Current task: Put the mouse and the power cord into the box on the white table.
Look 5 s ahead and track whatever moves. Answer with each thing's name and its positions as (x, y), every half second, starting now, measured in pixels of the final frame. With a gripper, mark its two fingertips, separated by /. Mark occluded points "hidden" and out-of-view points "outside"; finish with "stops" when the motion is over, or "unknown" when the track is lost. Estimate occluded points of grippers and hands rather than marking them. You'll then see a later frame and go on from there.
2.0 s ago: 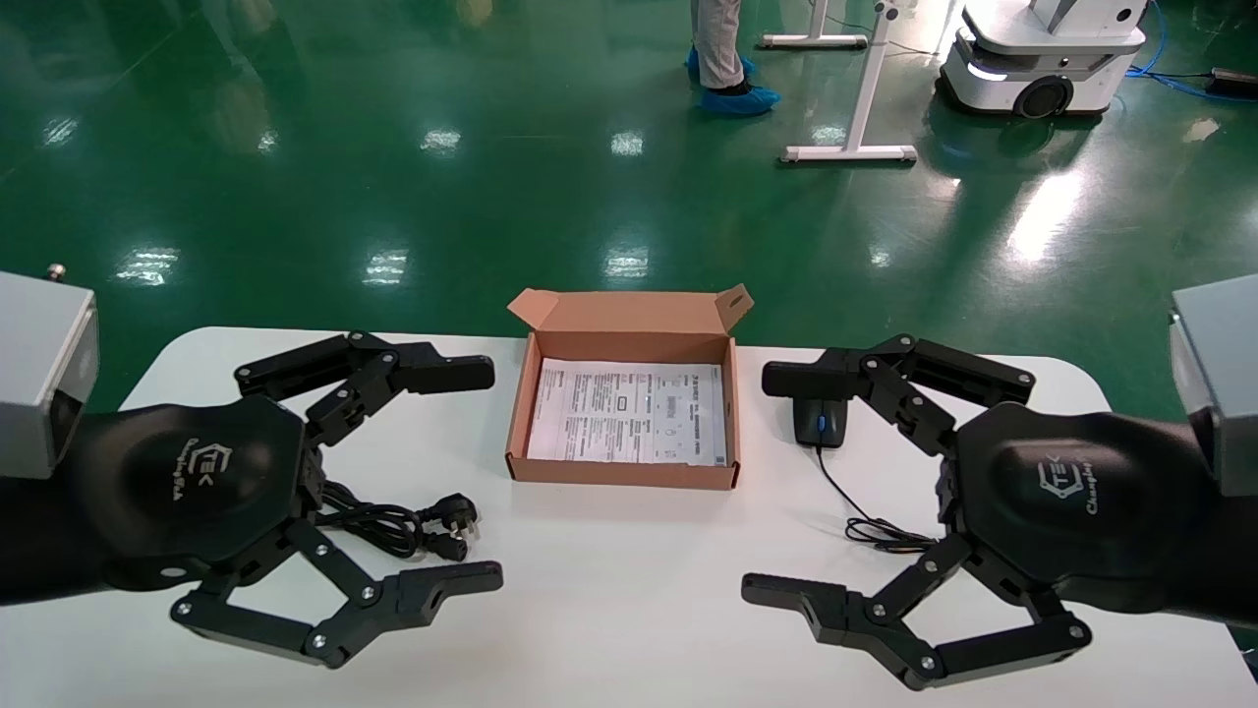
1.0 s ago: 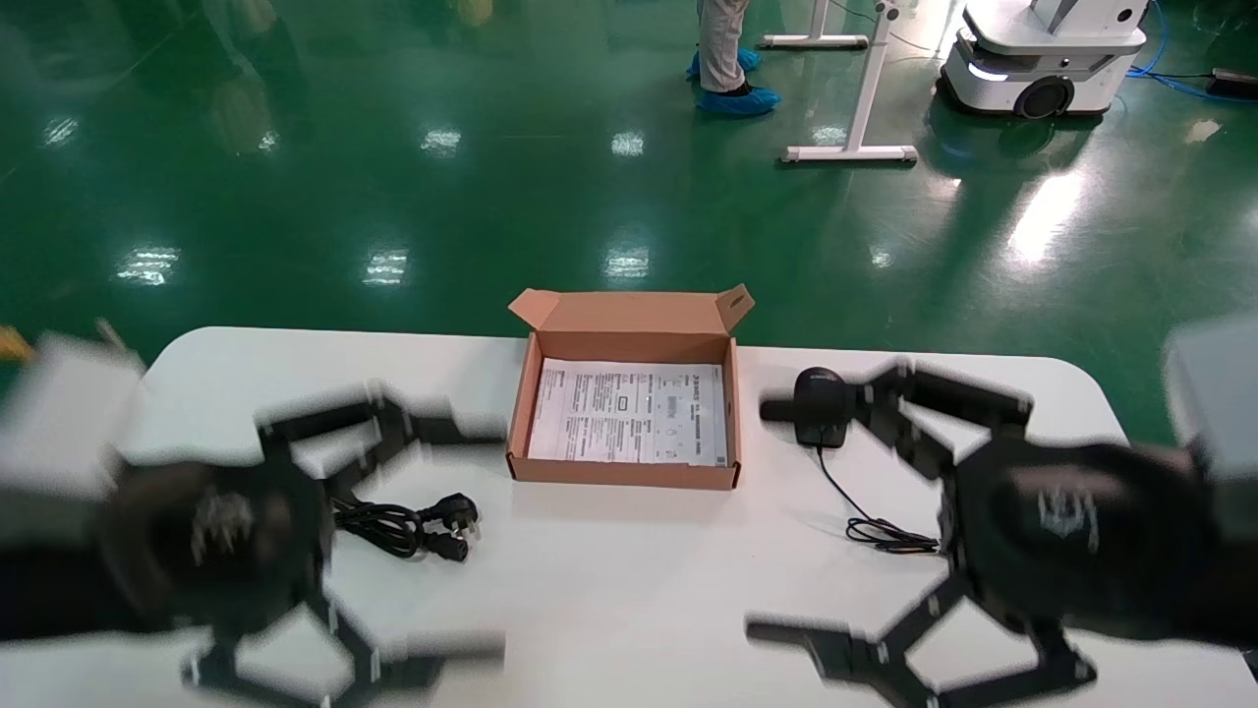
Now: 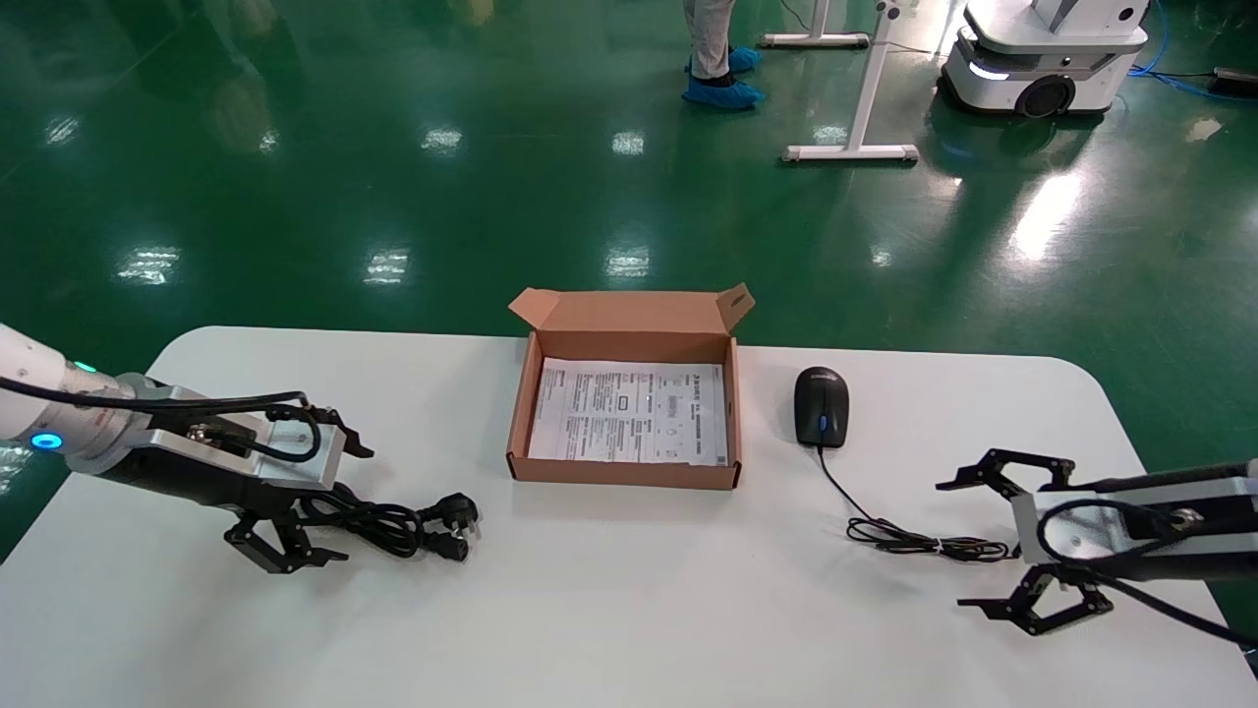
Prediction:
black wired mouse: (820, 407) (820, 407) (819, 406) (818, 404) (816, 402) (795, 346) (648, 296) (605, 371) (585, 406) stops
black coiled power cord: (389, 523) (389, 523) (390, 524) (392, 526) (410, 502) (405, 229) (471, 70) (484, 127) (478, 159) (501, 207) (554, 276)
robot's left gripper: (341, 550)/(367, 469) (347, 562)/(374, 482) (352, 560)/(377, 488) (363, 549)/(379, 502) (392, 494)/(396, 478) (388, 208)/(386, 199) (462, 91)/(460, 81) (492, 126)/(489, 117) (474, 145)/(472, 137) (470, 164)/(468, 156) (482, 206)/(481, 198)
robot's right gripper: (969, 587)/(952, 496) (951, 577)/(937, 491) (947, 573)/(935, 496) (937, 558)/(929, 511) (935, 500)/(934, 484) (896, 255)/(896, 249) (727, 209)/(728, 204) (646, 325)/(646, 320) (623, 382)/(622, 377) (625, 367)/(625, 363) (633, 360)/(632, 349)

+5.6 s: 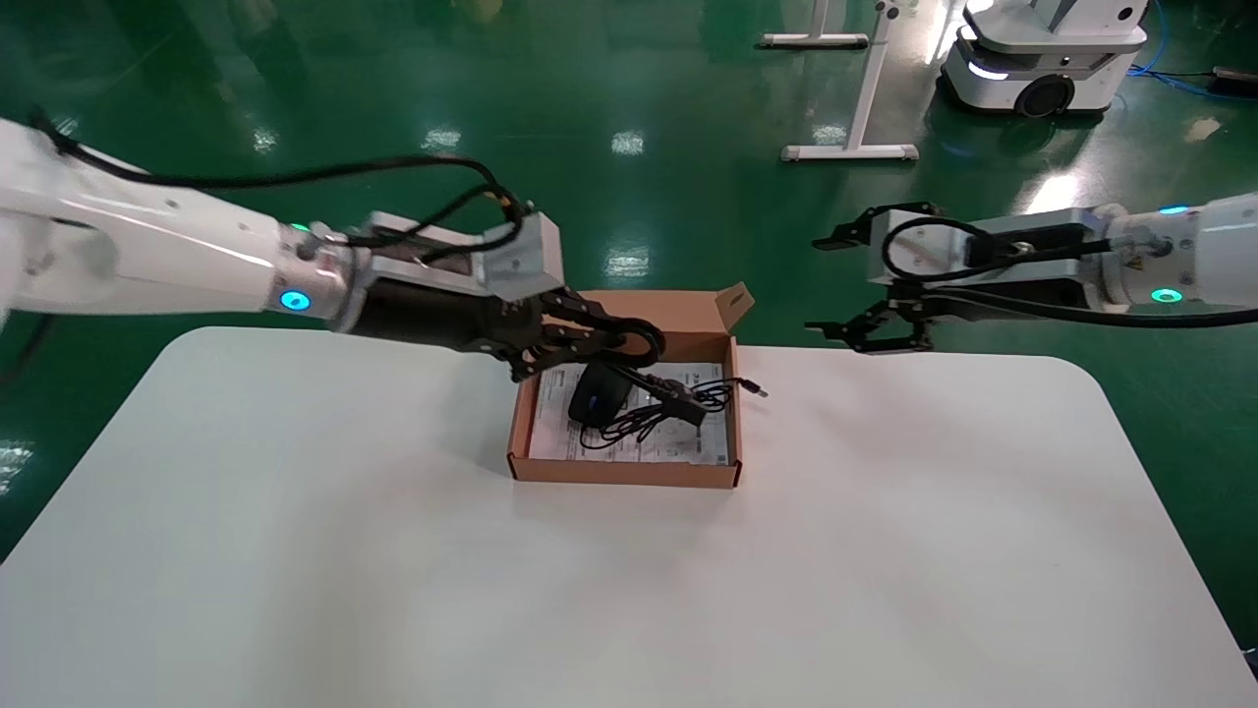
black coiled power cord: (617, 360) (626, 375) (629, 389) (625, 402) (621, 413) stops
robot's left gripper: (600, 318)/(599, 310) (627, 331)/(625, 325) (633, 366)/(632, 358) (640, 363)/(634, 342) (618, 365)/(600, 311) (564, 399)/(539, 306) (491, 511)/(483, 367) (466, 578)/(469, 407) (468, 563)/(469, 398) stops
robot's right gripper: (808, 318)/(811, 274) (874, 352)/(880, 278) (872, 358)/(880, 274) (838, 347)/(857, 261) (809, 348)/(838, 257) (793, 385)/(823, 280) (784, 504)/(801, 361) (785, 587)/(790, 416) (785, 567)/(793, 403) stops

